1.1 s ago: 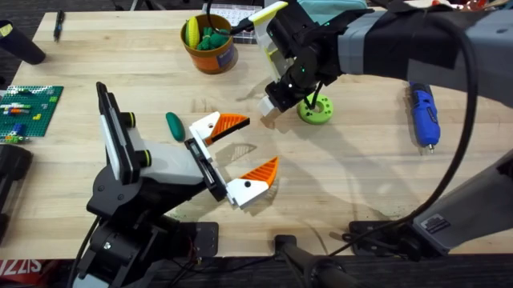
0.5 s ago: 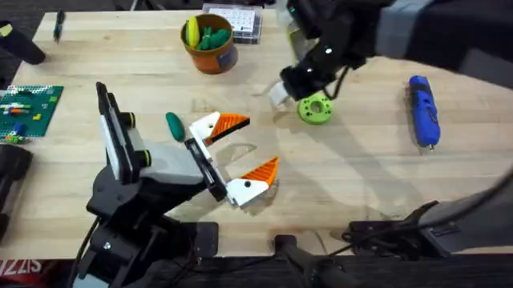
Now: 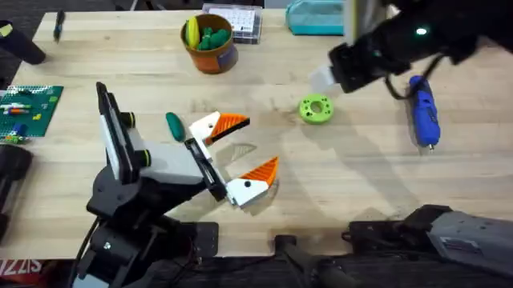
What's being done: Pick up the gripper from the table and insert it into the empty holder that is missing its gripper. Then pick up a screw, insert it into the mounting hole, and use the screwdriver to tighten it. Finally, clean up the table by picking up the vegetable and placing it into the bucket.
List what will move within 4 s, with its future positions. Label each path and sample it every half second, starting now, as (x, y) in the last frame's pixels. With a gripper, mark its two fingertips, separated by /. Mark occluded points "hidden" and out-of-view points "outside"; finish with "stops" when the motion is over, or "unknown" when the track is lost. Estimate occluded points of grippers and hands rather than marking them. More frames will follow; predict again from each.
robot's right gripper: (319, 81)/(336, 73) (323, 98)/(340, 94) (309, 114)/(325, 109) (304, 115)/(318, 109) (299, 116)/(313, 110) (297, 115)/(311, 109) (301, 115)/(309, 112) (305, 112)/(305, 112) (304, 104)/(304, 104)

